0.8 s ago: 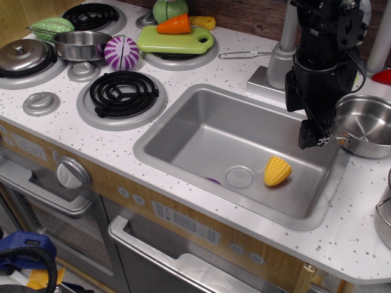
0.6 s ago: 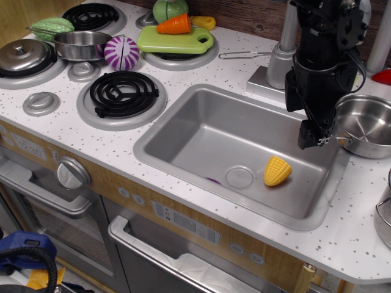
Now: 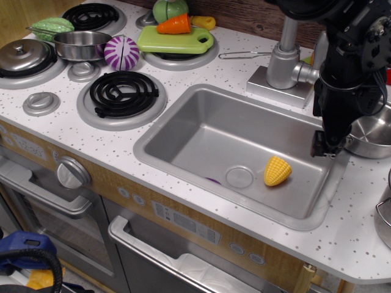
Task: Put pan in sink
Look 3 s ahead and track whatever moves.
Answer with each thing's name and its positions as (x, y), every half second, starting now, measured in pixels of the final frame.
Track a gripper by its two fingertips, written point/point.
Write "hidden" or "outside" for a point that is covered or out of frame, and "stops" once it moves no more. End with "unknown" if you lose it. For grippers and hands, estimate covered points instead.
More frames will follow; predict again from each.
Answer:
silver two-handled pan: (368, 126) (368, 126) (368, 126) (368, 128) (362, 128) (344, 123) (307, 106)
black robot gripper: (319, 155)/(318, 116) (348, 139)/(365, 110) (346, 144)/(373, 120) (333, 159)/(366, 131) (321, 164)/(349, 140) (306, 161)/(332, 139) (271, 144)/(295, 124)

